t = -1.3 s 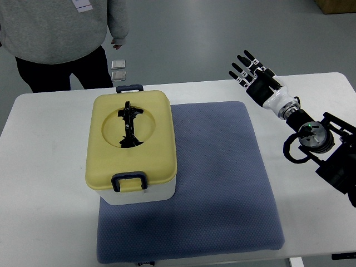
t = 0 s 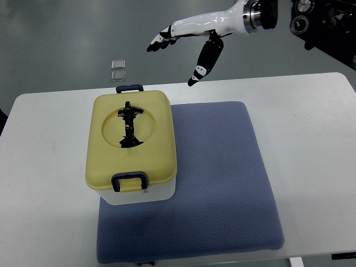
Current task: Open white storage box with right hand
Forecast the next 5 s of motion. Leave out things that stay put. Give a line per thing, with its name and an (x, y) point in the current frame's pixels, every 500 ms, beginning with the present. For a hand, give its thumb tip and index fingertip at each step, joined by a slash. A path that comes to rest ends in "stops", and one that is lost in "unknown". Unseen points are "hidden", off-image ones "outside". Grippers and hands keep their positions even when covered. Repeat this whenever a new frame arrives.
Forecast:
yellow lid with black handle: (131, 139) (131, 139) (131, 139) (131, 139) (131, 139) (131, 139) (128, 138) (129, 138) (130, 135) (125, 114) (174, 71)
five-fingered robot hand: (190, 85)/(148, 50) (171, 103)/(128, 71) (153, 121)/(107, 91) (141, 132)/(94, 104) (137, 132)/(93, 107) (134, 132)/(91, 109) (133, 132)/(100, 117) (133, 127)/(112, 123) (129, 119)/(112, 119) (136, 84)/(118, 86) (188, 39)/(169, 40)

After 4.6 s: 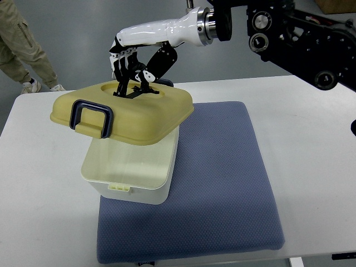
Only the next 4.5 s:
yellow lid with black handle: (123, 110) (187, 62) (253, 87) (246, 129) (240, 148) (232, 164) (228, 171) stops
five-fingered robot hand: (137, 77)/(119, 80) (200, 29)/(181, 30) (263, 60)/(246, 60) (264, 107)/(249, 108) (255, 131)/(241, 131) (245, 149)/(230, 148) (235, 172)/(200, 142) (229, 123)/(206, 85) (310, 56)/(270, 20) (293, 70)/(258, 37)

